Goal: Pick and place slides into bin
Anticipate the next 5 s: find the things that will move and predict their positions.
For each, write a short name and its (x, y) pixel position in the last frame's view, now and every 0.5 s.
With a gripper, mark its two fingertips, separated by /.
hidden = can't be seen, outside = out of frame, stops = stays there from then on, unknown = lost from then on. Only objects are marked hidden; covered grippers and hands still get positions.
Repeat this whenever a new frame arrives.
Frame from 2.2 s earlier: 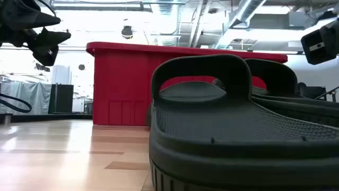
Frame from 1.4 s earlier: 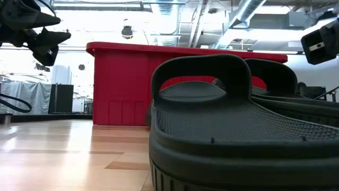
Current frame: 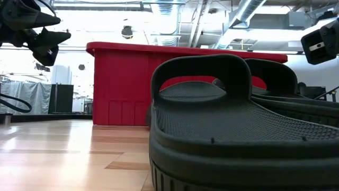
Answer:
robot's left gripper: (70, 35)/(60, 23) (70, 35)/(60, 23) (71, 36)/(62, 25) (73, 30)/(67, 14) outside outside outside outside outside outside outside

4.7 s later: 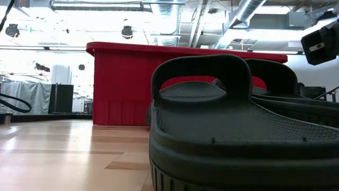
black slide sandal: (238, 130) (238, 130) (238, 130) (238, 130) (238, 130) (233, 131) (230, 101) (227, 69) (222, 53) (204, 43) (191, 27)
robot's left gripper: outside outside (176, 21)/(175, 15) (175, 35)/(171, 36) (177, 55)/(170, 60) (184, 62)/(181, 69) (187, 70)/(188, 76) (188, 74)/(189, 75) (189, 64)/(189, 64) (185, 13)/(185, 13) outside

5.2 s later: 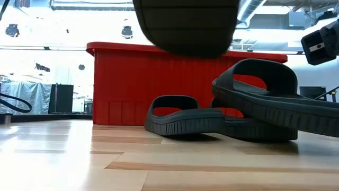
black slide sandal: (186, 20) (177, 12) (168, 4) (169, 4) (149, 5) (143, 25) hidden hidden hidden hidden hidden
robot's left gripper: outside outside outside outside outside (146, 12)/(146, 12) (149, 37)/(149, 37) (144, 59)/(144, 59) (145, 77)/(145, 77) (137, 87)/(137, 87) (137, 88)/(137, 88)

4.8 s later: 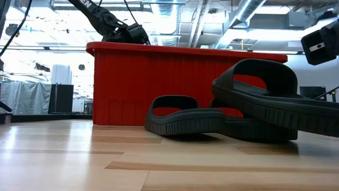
robot's left gripper: (137, 89)/(137, 89) (137, 88)/(137, 89) (137, 87)/(136, 90) (140, 78)/(140, 82) (146, 10)/(149, 9) outside outside outside outside stops
robot's right gripper: outside outside outside outside outside outside outside outside outside/(337, 9) outside outside

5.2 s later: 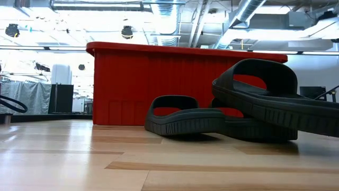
black slide sandal: (280, 101) (280, 101) (280, 101) (279, 100) (278, 99) (275, 99) (271, 98) (270, 94) (269, 84) (262, 65) (241, 34)
black slide sandal: (251, 123) (251, 123) (251, 123) (251, 123) (251, 122) (252, 122) (253, 122) (249, 121) (240, 119) stops
robot's right gripper: outside outside outside/(299, 4) (297, 29)/(291, 37) (296, 85)/(294, 83) (277, 91)/(279, 87) (270, 85)/(273, 80) (259, 83)/(264, 77) (254, 86)/(254, 86) (261, 64)/(261, 64) (243, 10)/(243, 10)

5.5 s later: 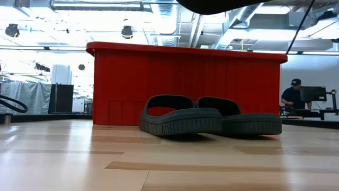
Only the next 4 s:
black slide sandal: (220, 3) (218, 2) (211, 0) hidden hidden hidden hidden hidden (212, 11)

